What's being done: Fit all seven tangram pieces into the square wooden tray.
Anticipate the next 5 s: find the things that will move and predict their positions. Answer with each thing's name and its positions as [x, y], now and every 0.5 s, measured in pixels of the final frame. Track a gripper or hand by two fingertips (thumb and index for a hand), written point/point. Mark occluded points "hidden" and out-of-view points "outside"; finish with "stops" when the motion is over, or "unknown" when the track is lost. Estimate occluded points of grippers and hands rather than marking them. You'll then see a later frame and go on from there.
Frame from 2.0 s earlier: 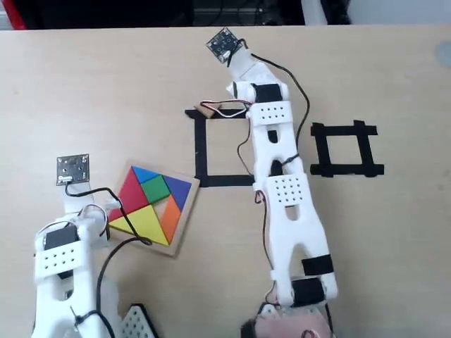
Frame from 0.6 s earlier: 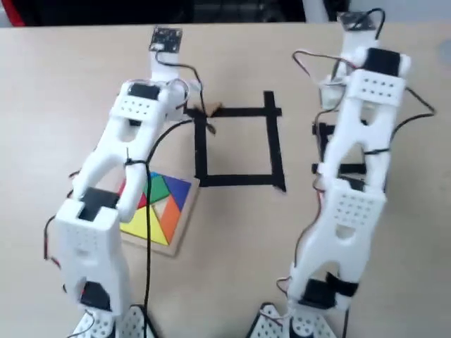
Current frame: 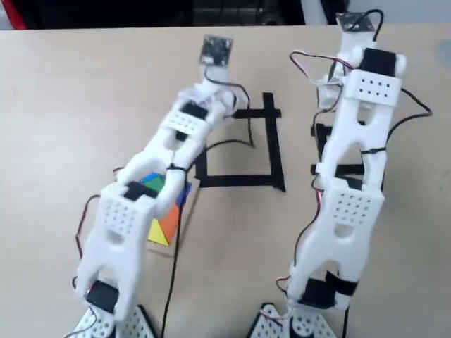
left gripper: [203, 118]/[214, 120] [206, 118]/[218, 120] [212, 122]/[224, 124] [219, 114]/[231, 117] [232, 119]/[243, 123] [246, 129]/[257, 134] [234, 115]/[248, 119] [136, 42]/[167, 39] [131, 94]/[160, 99] [161, 105]/[190, 112] [160, 105]/[188, 113]
right gripper: [334, 100]/[323, 100] [330, 106]/[319, 106] [330, 107]/[319, 107] [330, 107]/[319, 107] [331, 106]/[319, 106] [332, 104]/[320, 104] [334, 102]/[323, 102] [341, 97]/[329, 97] [338, 101]/[327, 101] [331, 109]/[320, 109] [309, 110]/[298, 111]

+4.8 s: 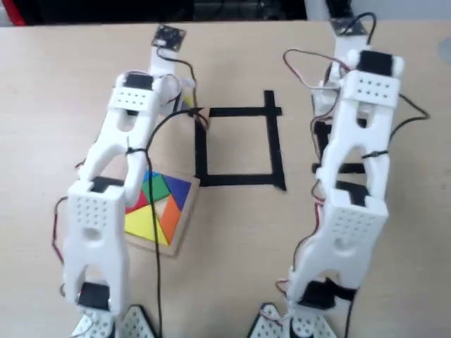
small tan wooden triangle: [204, 119] [204, 119] [204, 119] hidden hidden hidden [199, 107] hidden [199, 107] stops
left gripper: [163, 103]/[192, 110] [139, 110]/[167, 116] [51, 119]/[80, 115] [38, 145]/[66, 139] [42, 140]/[70, 134] [44, 142]/[72, 137] [46, 144]/[74, 139] [104, 86]/[130, 84] [156, 88]/[181, 85] [155, 93]/[169, 92] [160, 105]/[172, 104]
right gripper: [330, 107]/[319, 107] [278, 113]/[267, 115] [228, 117]/[218, 120] [210, 120]/[200, 124] [204, 111]/[194, 115] [215, 117]/[205, 121] [226, 123]/[216, 127] [198, 123]/[189, 128] [282, 95]/[271, 99] [308, 94]/[298, 97] [305, 103]/[295, 106]
hand on the left: outside outside outside outside outside outside outside [96, 336]/[76, 327] [153, 336]/[133, 328] [155, 337]/[142, 332] [151, 337]/[137, 332]

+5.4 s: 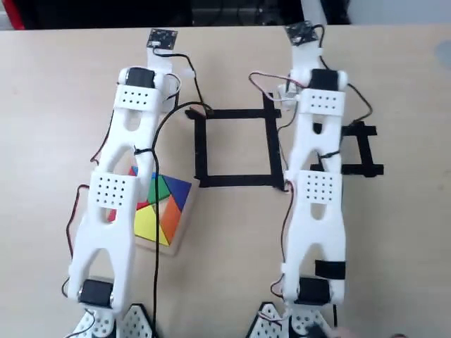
left gripper: [161, 111]/[171, 112] [140, 119]/[150, 120] [118, 128]/[129, 127] [97, 136]/[108, 135] [98, 124]/[109, 123] [104, 114]/[114, 114] [103, 103]/[113, 104] [104, 103]/[114, 104] [157, 109]/[167, 111] [210, 116]/[221, 118] [223, 124]/[233, 128]
right gripper: [298, 105]/[288, 108] [285, 105]/[275, 108] [271, 104]/[262, 109] [258, 104]/[249, 109] [277, 101]/[268, 105] [299, 97]/[289, 101] [295, 96]/[285, 100] [271, 99]/[261, 104] [297, 102]/[288, 105] [324, 106]/[314, 107] [329, 107]/[319, 108]
hand on the right: [321, 337]/[336, 330] [296, 330]/[312, 314] [272, 322]/[288, 299] [247, 315]/[264, 284] [289, 325]/[308, 297] [327, 327]/[351, 301] [319, 323]/[338, 304] outside outside outside outside

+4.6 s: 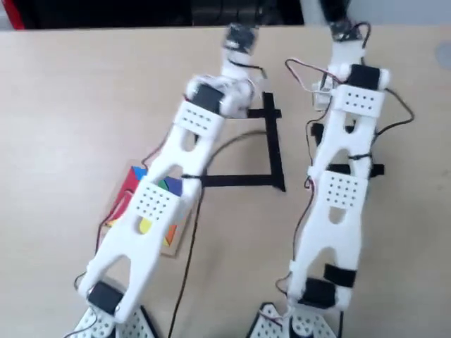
left gripper: [221, 117]/[231, 119] [224, 126]/[234, 130] [158, 79]/[169, 82] [147, 89]/[156, 92] [147, 104]/[157, 106] [136, 111]/[145, 114] [117, 113]/[127, 114] [96, 113]/[106, 114] [97, 114]/[107, 115] [90, 102]/[101, 103] [81, 88]/[93, 87]
right gripper: [330, 107]/[319, 108] [329, 107]/[319, 108] [326, 106]/[316, 106] [321, 113]/[310, 115] [264, 103]/[254, 108] [252, 109]/[243, 114] [233, 114]/[225, 119] [202, 114]/[193, 120] [202, 122]/[194, 127] [244, 116]/[234, 120] [297, 106]/[284, 110]
hand on the left: outside outside outside [137, 336]/[133, 318] [167, 325]/[146, 310] [113, 337]/[99, 332] outside outside outside outside outside
hand on the right: outside outside outside outside [280, 337]/[293, 328] [256, 332]/[278, 312] outside outside outside outside outside

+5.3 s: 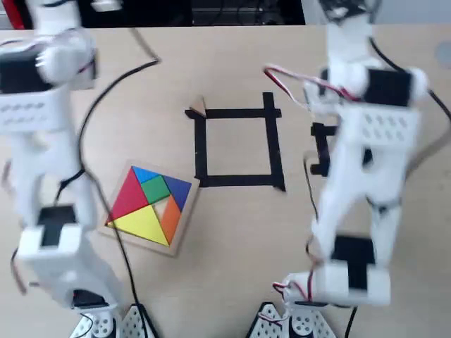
small tan wooden triangle: [199, 107] [199, 107] [199, 107] [199, 107] [199, 107] [198, 117] [192, 157] stops
left gripper: [75, 79]/[88, 78] [54, 157]/[67, 155] [73, 187]/[83, 185] [83, 204]/[91, 202] [87, 212]/[94, 210] [89, 216]/[97, 214] [89, 216]/[97, 214] [89, 216]/[97, 214] [89, 216]/[97, 214] [88, 216]/[95, 214] [85, 213]/[93, 211]
right gripper: [328, 101]/[314, 104] [329, 161]/[317, 165] [314, 183]/[305, 185] [307, 195]/[299, 196] [306, 199]/[298, 201] stops
hand on the right: outside outside outside outside outside [234, 85]/[219, 65] [288, 69]/[273, 47] outside outside outside outside

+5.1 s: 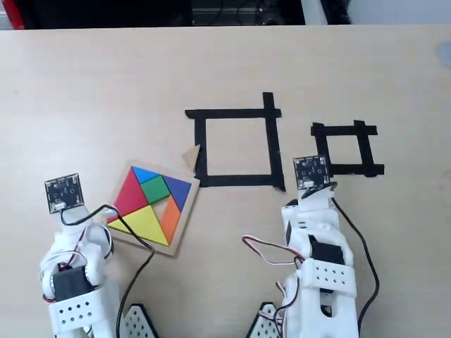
left gripper: [84, 213]/[92, 211] [86, 181]/[103, 180] [98, 145]/[122, 144] [166, 149]/[190, 151] [176, 155]/[199, 159] [181, 151]/[205, 154] [183, 148]/[206, 152] [184, 147]/[206, 151] [184, 146]/[206, 150] [185, 146]/[204, 152] [185, 146]/[204, 152]

